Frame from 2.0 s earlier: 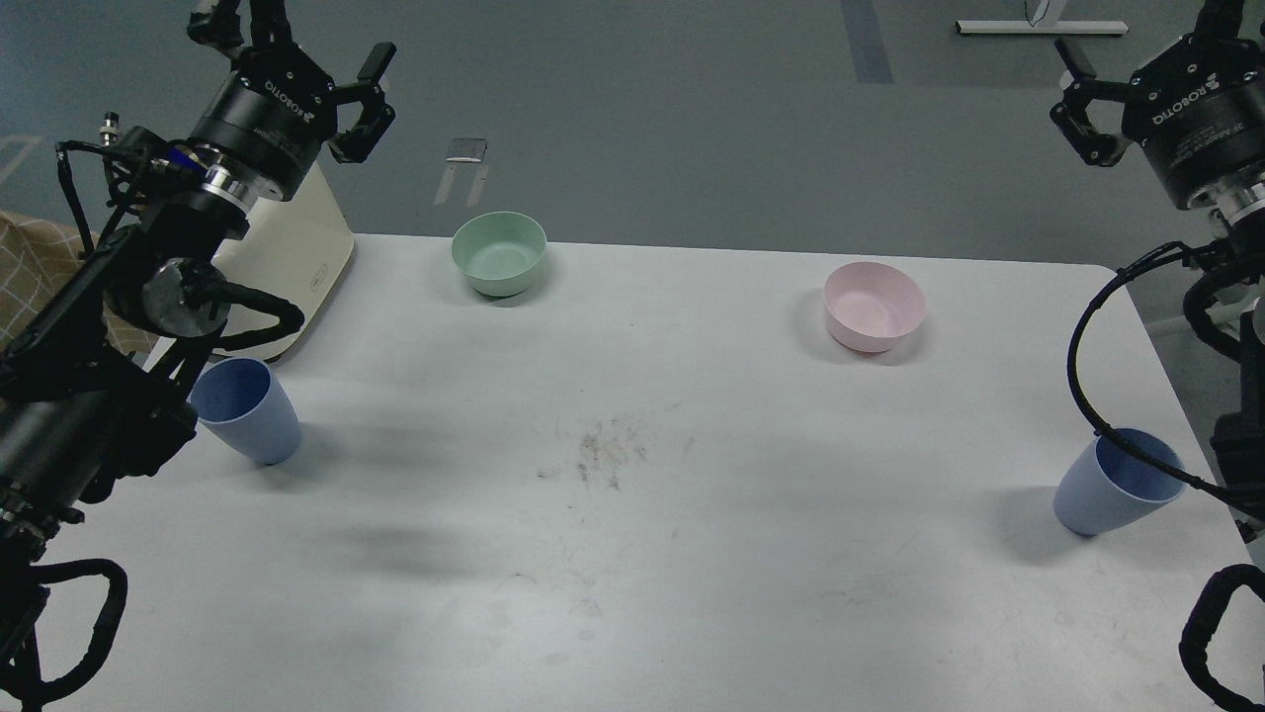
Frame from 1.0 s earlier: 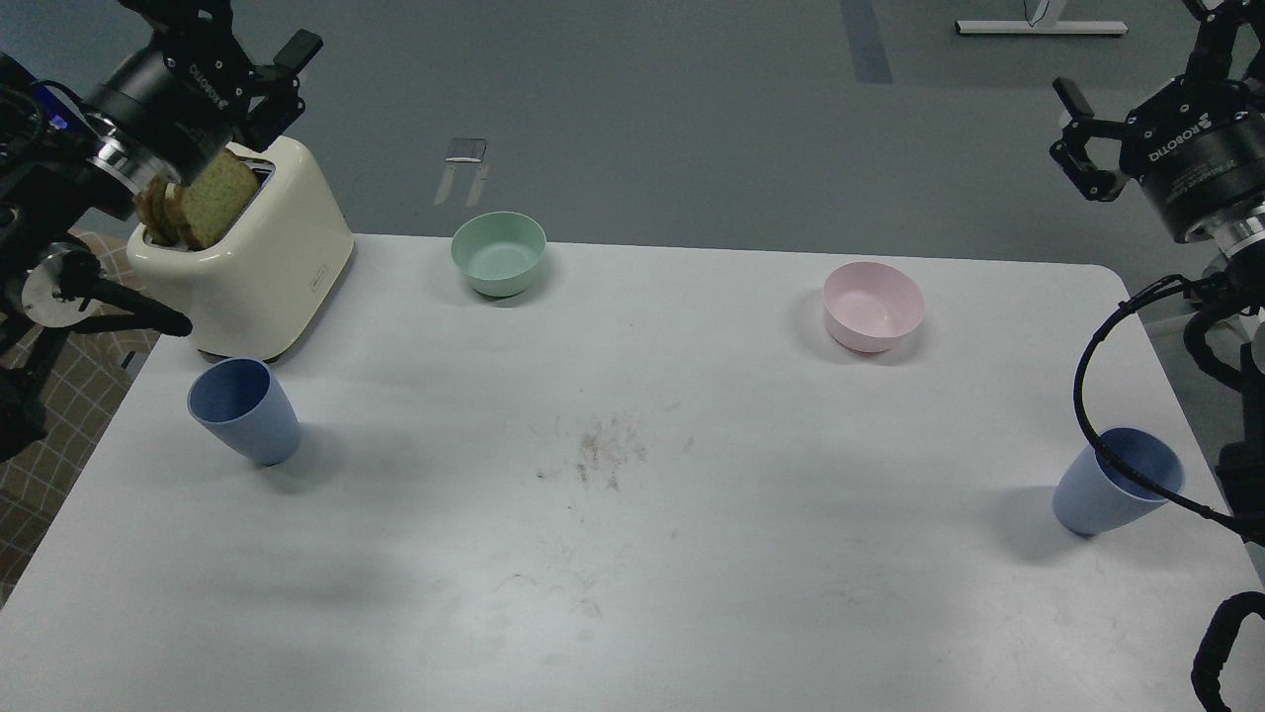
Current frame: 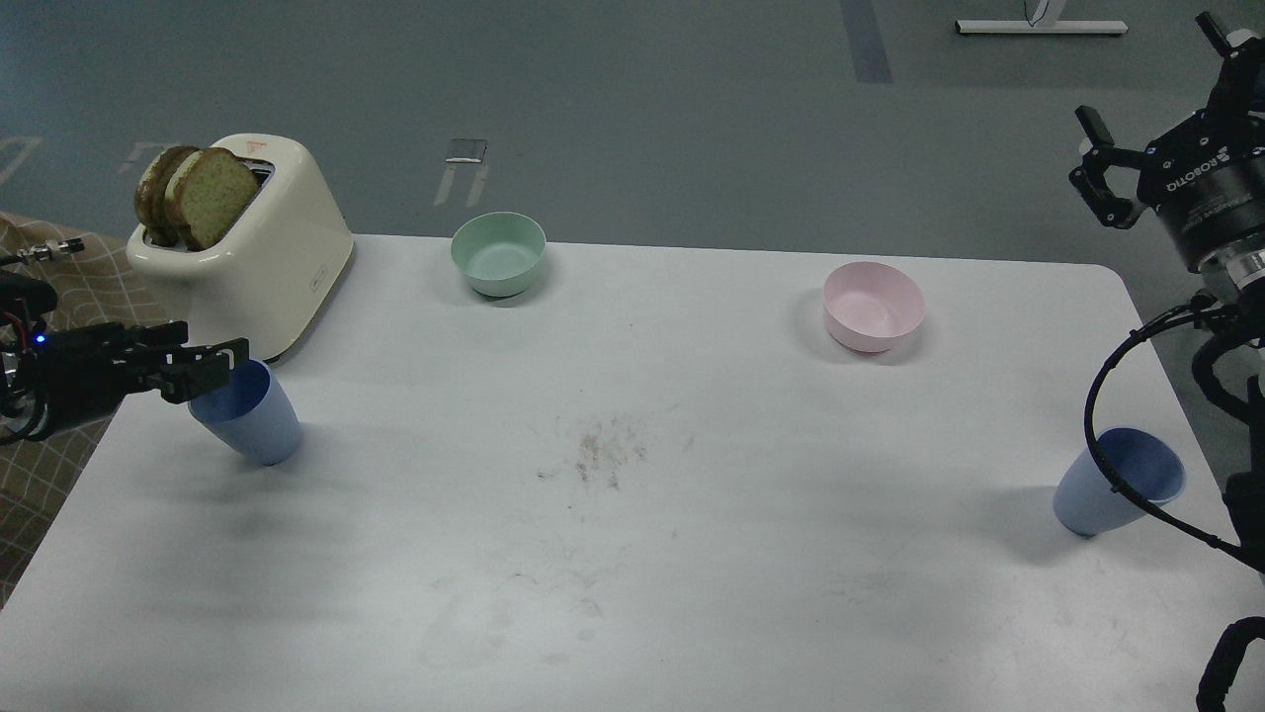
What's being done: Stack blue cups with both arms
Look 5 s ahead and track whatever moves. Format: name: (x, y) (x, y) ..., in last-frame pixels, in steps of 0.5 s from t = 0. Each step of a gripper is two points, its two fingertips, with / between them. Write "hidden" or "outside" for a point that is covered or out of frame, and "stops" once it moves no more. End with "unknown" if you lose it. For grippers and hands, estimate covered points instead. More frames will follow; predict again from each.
blue cup: (247, 411) (251, 411) (265, 403) (461, 280) (660, 393) (659, 423) (641, 427) stops
robot's left gripper: (255, 348)/(200, 332) (232, 372)/(213, 366) (230, 373)/(230, 373) (429, 233)/(429, 233) (661, 360)/(661, 360) (658, 386)/(658, 386) (656, 396)/(619, 340) (558, 30)/(526, 77) outside outside/(233, 40) outside/(235, 36)
robot's right gripper: (1214, 14)/(1096, 98) (1217, 17)/(1098, 100) (1224, 30)/(1105, 111) outside/(1176, 154) outside outside outside outside outside (1205, 333)/outside (1170, 435)/(1225, 448)

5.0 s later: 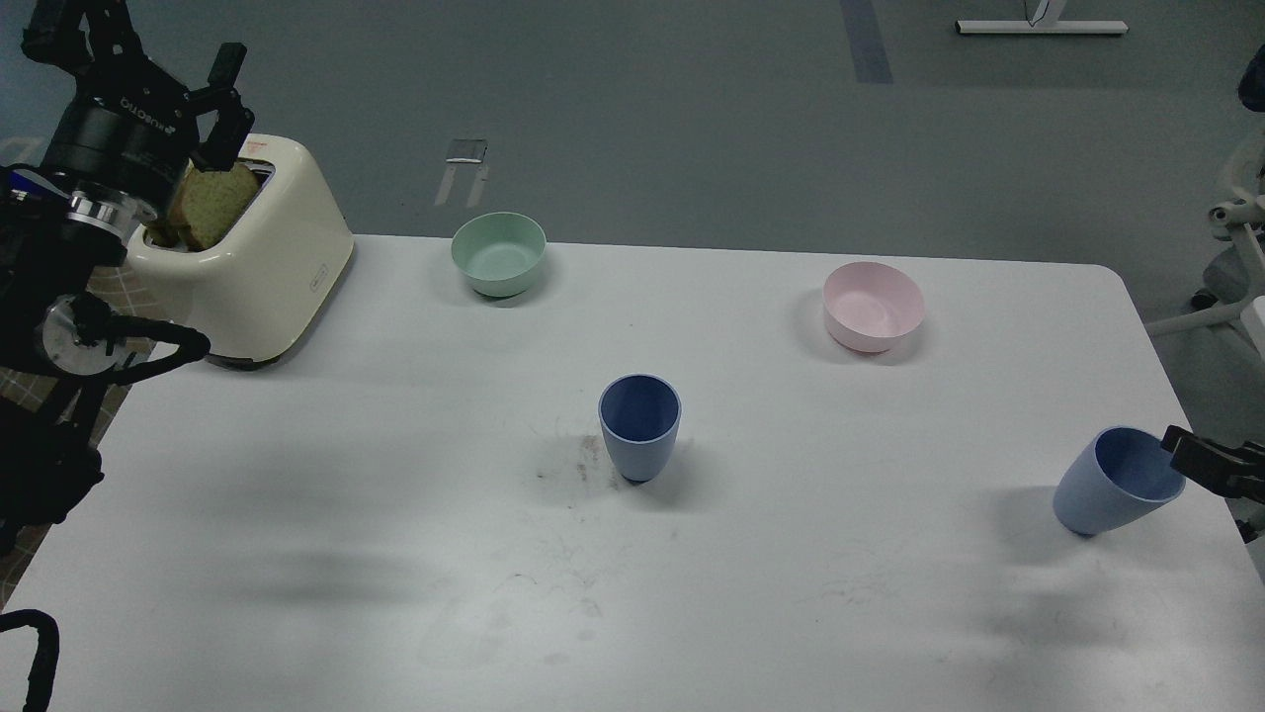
blue cup: (1117, 481) (1113, 481) (1107, 483) (1128, 240) (724, 161) (638, 287) (635, 324) (643, 365) (643, 377) (642, 388) (640, 400)
robot's left gripper: outside/(235, 36) outside/(238, 39) outside/(247, 42) outside/(253, 38) outside/(306, 80) (251, 3)/(322, 87) (253, 6)/(324, 90) (252, 9)/(323, 92) (253, 11)/(324, 93) (253, 9)/(324, 92) (243, 5)/(317, 89)
robot's right gripper: (1171, 435)/(1225, 449) (1157, 454)/(1200, 466) (1163, 470)/(1163, 470) (1200, 215)/(1200, 215) (776, 123)/(776, 123) (675, 254)/(675, 254) (668, 295)/(668, 295) (673, 329)/(673, 329) (665, 349)/(686, 340) (644, 327)/(722, 296) outside

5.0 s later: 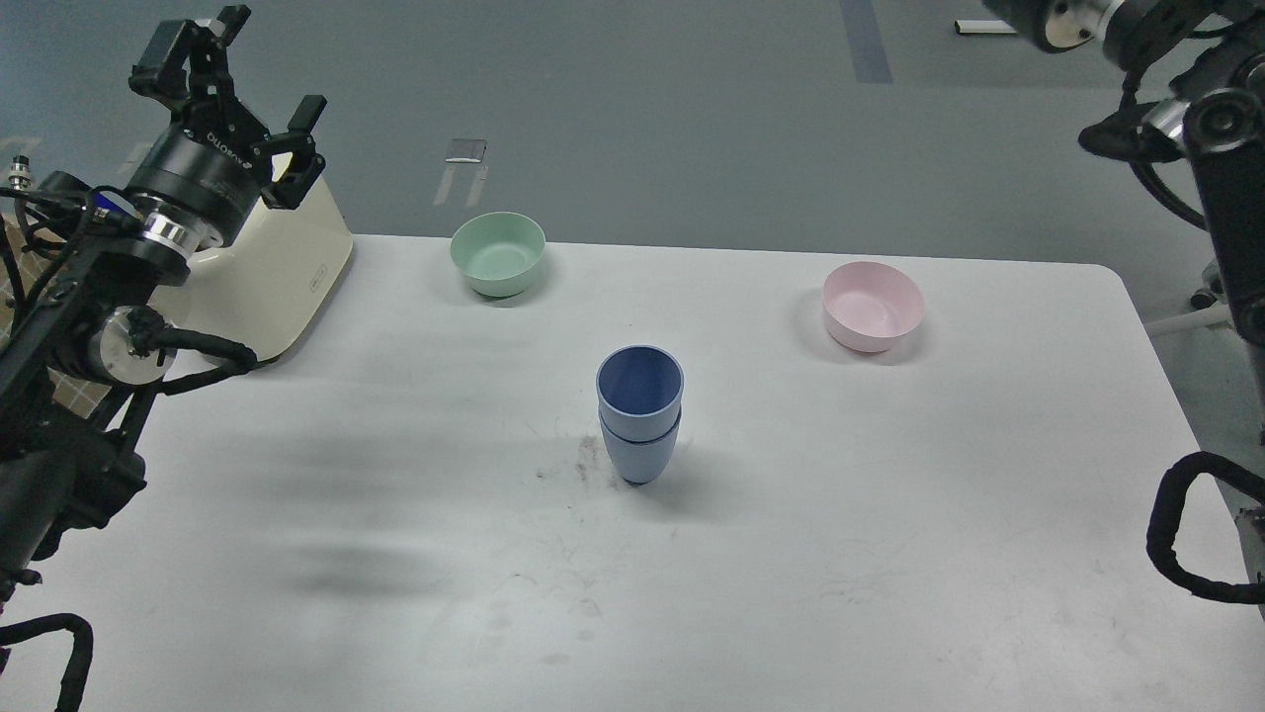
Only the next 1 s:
robot's left gripper: (244, 6)/(317, 89) outside/(292, 57) outside/(308, 64)

